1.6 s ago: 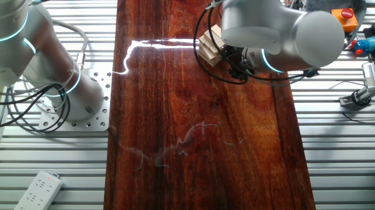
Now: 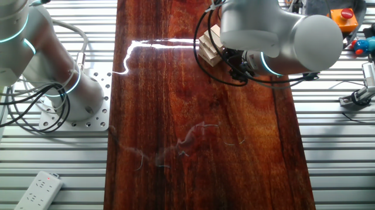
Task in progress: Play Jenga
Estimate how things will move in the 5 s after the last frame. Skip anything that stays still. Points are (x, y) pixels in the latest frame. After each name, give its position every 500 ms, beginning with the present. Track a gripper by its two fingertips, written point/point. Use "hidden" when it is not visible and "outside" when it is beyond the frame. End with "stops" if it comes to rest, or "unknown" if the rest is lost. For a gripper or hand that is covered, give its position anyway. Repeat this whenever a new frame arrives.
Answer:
gripper: (224, 61)/(228, 71) (221, 61)/(225, 72) (219, 62)/(223, 73) (216, 64)/(220, 75) (217, 65)/(221, 75) (222, 64)/(226, 75) stops

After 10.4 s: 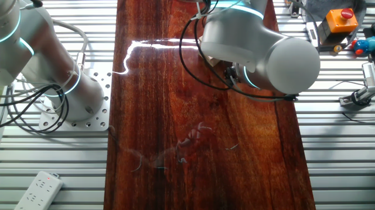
gripper: (223, 60)/(225, 71) (220, 61)/(222, 73) (218, 63)/(219, 74) stops

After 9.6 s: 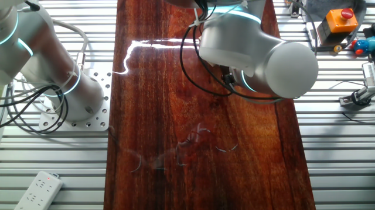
gripper: (217, 60)/(222, 77) (217, 60)/(222, 77) (214, 61)/(219, 77) (211, 61)/(216, 77) (209, 61)/(214, 77) (209, 63)/(212, 75) (213, 63)/(216, 74) (217, 60)/(221, 77) stops

